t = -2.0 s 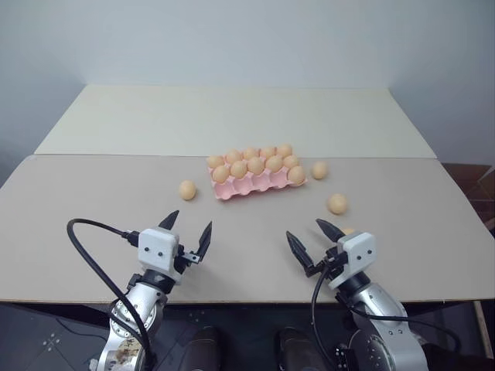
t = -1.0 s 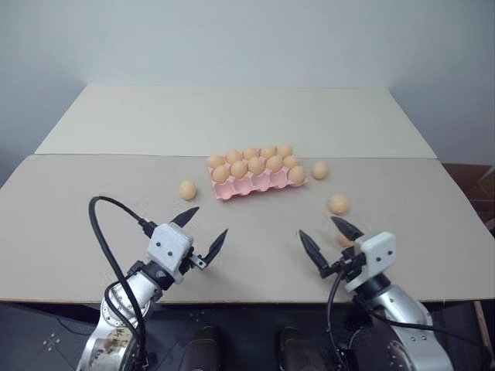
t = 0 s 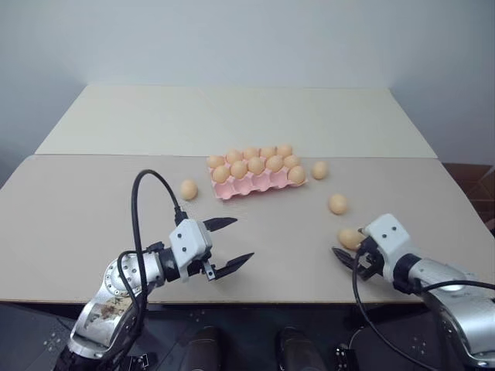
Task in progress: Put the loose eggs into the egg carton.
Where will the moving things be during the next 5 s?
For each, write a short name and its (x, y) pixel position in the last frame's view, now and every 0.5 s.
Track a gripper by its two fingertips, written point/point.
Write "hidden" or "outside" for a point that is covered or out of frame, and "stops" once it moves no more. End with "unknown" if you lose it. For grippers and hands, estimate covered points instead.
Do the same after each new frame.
brown egg: (350, 237) (349, 237) (328, 211) (287, 181) (276, 174) (276, 175) stops
left gripper: (238, 220)/(254, 253) (238, 220)/(254, 251) (218, 209)/(238, 237) (207, 202)/(230, 226) (209, 198)/(233, 222) (210, 197)/(234, 221) (208, 196)/(232, 220) (207, 198)/(230, 221) (221, 197)/(244, 222) (245, 204)/(264, 233) (233, 207)/(252, 234)
right gripper: (332, 247)/(358, 230) (334, 242)/(356, 229) (314, 212)/(337, 202) (274, 182)/(296, 175) (264, 175)/(285, 169) (265, 175)/(287, 169) (263, 157)/(291, 149) (293, 201)/(327, 192) (312, 228)/(347, 225) (319, 202)/(355, 200) (321, 201)/(349, 198)

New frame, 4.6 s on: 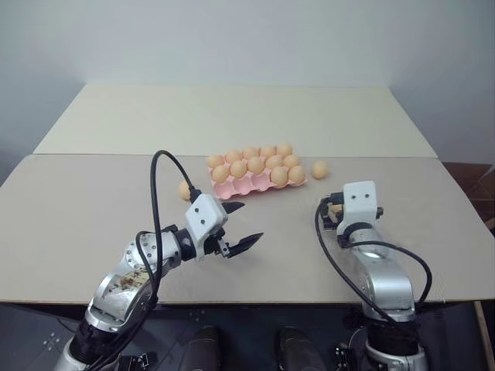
brown egg: (337, 204) (335, 202) (320, 196) (265, 177) (258, 179) stops
left gripper: (245, 204)/(264, 233) (230, 208)/(249, 234) (213, 210)/(234, 234) (197, 208)/(220, 229) (200, 207)/(223, 228) (200, 207)/(223, 228) (205, 205)/(228, 227) (216, 198)/(239, 222) (229, 196)/(251, 222) stops
right gripper: (322, 202)/(354, 199) (321, 200)/(348, 198) (308, 195)/(330, 192) (255, 179)/(275, 173) (246, 180)/(268, 174) (250, 179)/(279, 173) (278, 174)/(309, 171) (287, 173)/(319, 170) (301, 158)/(333, 157) (301, 157)/(332, 156) (305, 165)/(332, 163)

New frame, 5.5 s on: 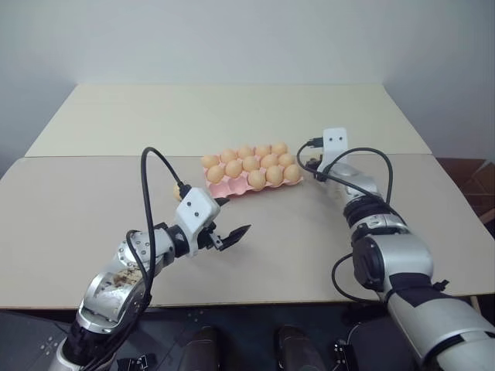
brown egg: (318, 163) (281, 168) (234, 182) (235, 183) (239, 183) (241, 182) (244, 182) stops
brown egg: (182, 190) (182, 190) (182, 190) (182, 190) (182, 190) (184, 189) (188, 189) (188, 189) (188, 189) (191, 188) (214, 186)
left gripper: (230, 199)/(251, 225) (210, 204)/(232, 226) (187, 208)/(213, 226) (188, 208)/(213, 226) (185, 209)/(211, 226) (171, 213)/(200, 225) (155, 207)/(189, 215) (161, 195)/(195, 197) (167, 188)/(196, 188) (179, 187)/(198, 187) (201, 185)/(221, 186)
right gripper: (308, 163)/(328, 162) (273, 170)/(291, 164) (229, 187)/(245, 176) (225, 185)/(246, 174) (232, 188)/(257, 175) (268, 217)/(292, 194) (280, 253)/(295, 218) (266, 241)/(283, 206) (258, 239)/(275, 202) stops

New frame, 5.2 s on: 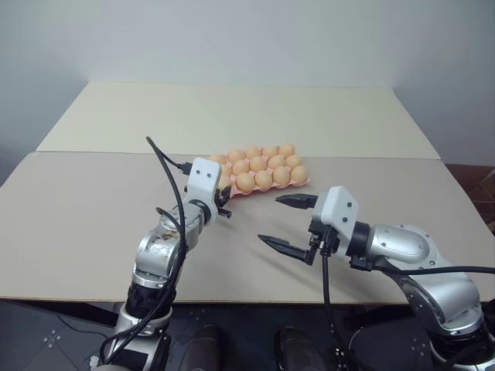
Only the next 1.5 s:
left gripper: (210, 184)/(230, 186) (207, 183)/(232, 185) (191, 179)/(225, 180) (146, 197)/(183, 197)
right gripper: (258, 235)/(275, 199) (258, 235)/(277, 200) (261, 232)/(281, 199) (298, 211)/(330, 200)

